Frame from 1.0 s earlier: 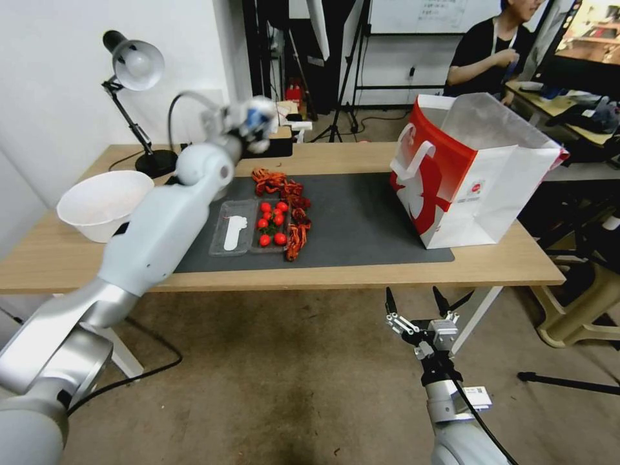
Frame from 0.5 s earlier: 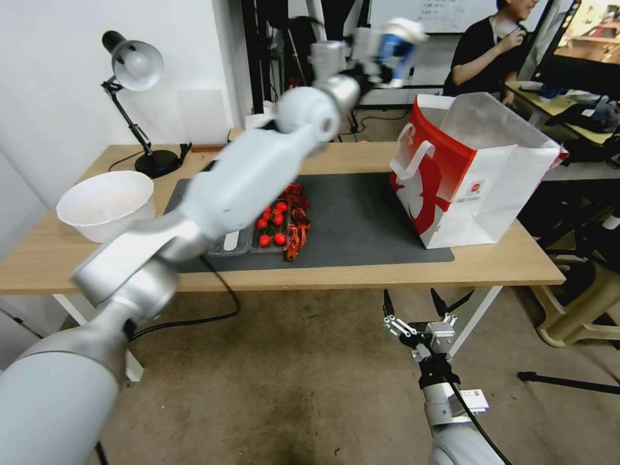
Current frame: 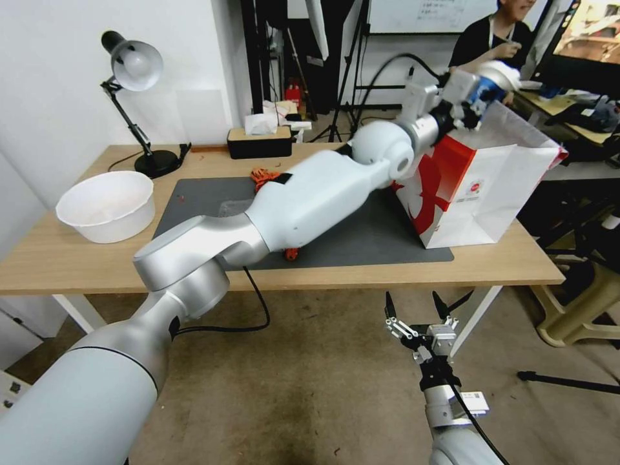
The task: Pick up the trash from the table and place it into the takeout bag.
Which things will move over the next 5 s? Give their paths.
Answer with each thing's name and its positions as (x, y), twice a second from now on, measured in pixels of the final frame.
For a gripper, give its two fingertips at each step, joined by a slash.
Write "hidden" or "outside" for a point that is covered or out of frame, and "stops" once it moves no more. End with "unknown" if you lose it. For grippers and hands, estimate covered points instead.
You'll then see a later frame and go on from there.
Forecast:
blue and white paper cup: (488, 90) (480, 113) hidden hidden hidden hidden hidden hidden hidden hidden hidden
robot's left gripper: (495, 90)/(496, 90) (477, 100)/(498, 110) (458, 102)/(497, 123) (453, 100)/(493, 125) (384, 90)/(411, 128) (318, 145)/(344, 182) (241, 189)/(279, 216) (141, 271)/(193, 269) (156, 293)/(205, 287) (161, 294)/(209, 291) (160, 294)/(209, 291)
robot's right gripper: (434, 291)/(389, 292) (434, 293)/(389, 293) (434, 293)/(389, 293) (434, 292)/(389, 292) (435, 292)/(390, 292) (435, 295)/(390, 294) (433, 297)/(388, 298) (433, 294)/(387, 295) (428, 289)/(383, 293) (418, 283)/(374, 289) (418, 283)/(374, 289)

